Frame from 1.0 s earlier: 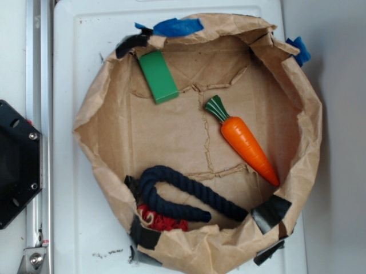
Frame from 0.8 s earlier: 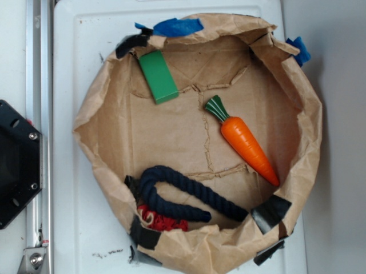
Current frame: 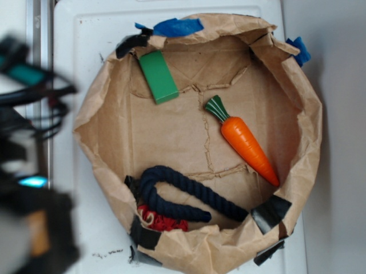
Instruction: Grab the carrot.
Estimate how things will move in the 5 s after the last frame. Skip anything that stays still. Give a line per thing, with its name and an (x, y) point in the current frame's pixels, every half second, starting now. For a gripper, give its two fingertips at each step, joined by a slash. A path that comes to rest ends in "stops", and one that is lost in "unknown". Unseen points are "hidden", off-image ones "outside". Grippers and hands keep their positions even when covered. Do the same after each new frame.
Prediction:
robot's right gripper: (70, 168)/outside (70, 164)/outside (96, 150)/(79, 237) (139, 164)/(98, 244) (155, 133)/(115, 206) (156, 132)/(116, 205) (156, 132)/(117, 204) (192, 102)/(155, 157) (232, 101)/(197, 150) (234, 149)/(195, 192) (230, 156)/(193, 195)

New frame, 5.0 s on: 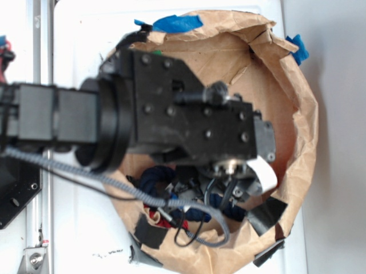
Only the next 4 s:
orange toy carrot: (244, 142) (244, 142) (244, 142) (244, 142) (244, 142) (247, 145) (249, 139) (235, 119) (183, 106)
robot's right gripper: (230, 156)/(193, 195) (238, 142)/(201, 181) (247, 112)/(211, 152) (257, 113)/(223, 151) (259, 135)/(225, 169) (259, 145)/(235, 170) (264, 141)/(241, 165) (226, 99)/(208, 140) (199, 99)/(187, 147)

